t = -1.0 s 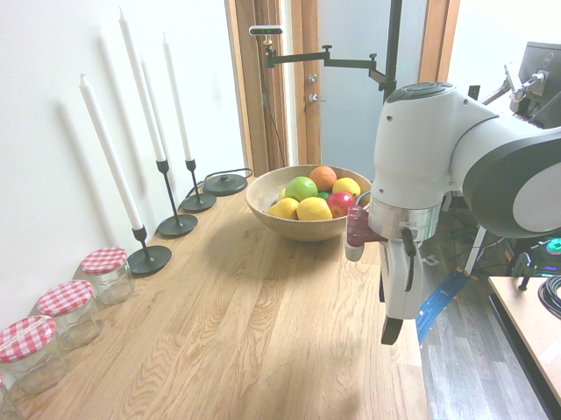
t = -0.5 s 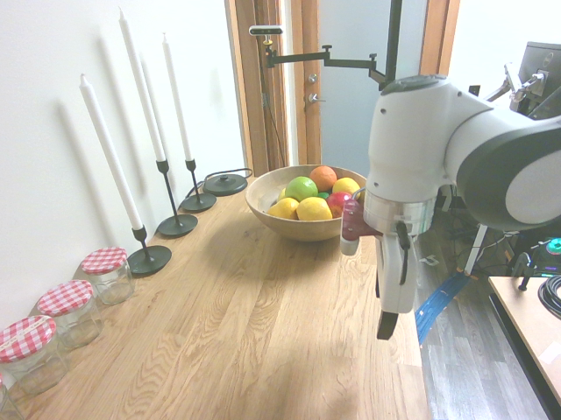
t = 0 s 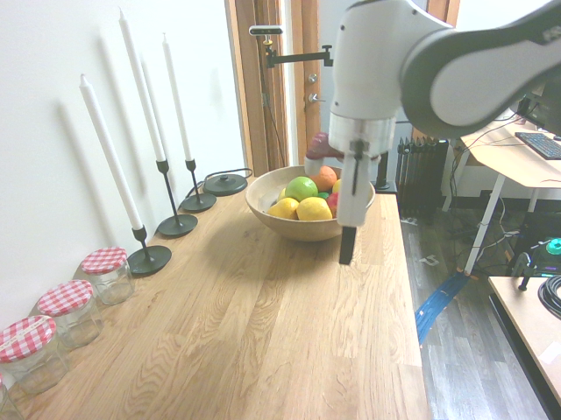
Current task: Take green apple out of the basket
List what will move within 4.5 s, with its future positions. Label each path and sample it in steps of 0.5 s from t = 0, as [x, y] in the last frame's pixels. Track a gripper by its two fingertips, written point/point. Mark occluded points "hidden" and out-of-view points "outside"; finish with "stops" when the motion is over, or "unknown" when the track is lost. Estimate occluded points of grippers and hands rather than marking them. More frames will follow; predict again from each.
green apple: [302, 191] [302, 191] [302, 191] [302, 190] [302, 190] [298, 186] [266, 157] [251, 202] [264, 262] [259, 305]
gripper: [347, 229]/[344, 257] [319, 173]/[309, 189] [304, 164]/[291, 177] [305, 181]/[292, 192] [304, 186]/[291, 199] [302, 185]/[292, 195] [271, 159]/[261, 169] [258, 199]/[248, 218] [270, 256]/[261, 279] [265, 298]/[255, 323]

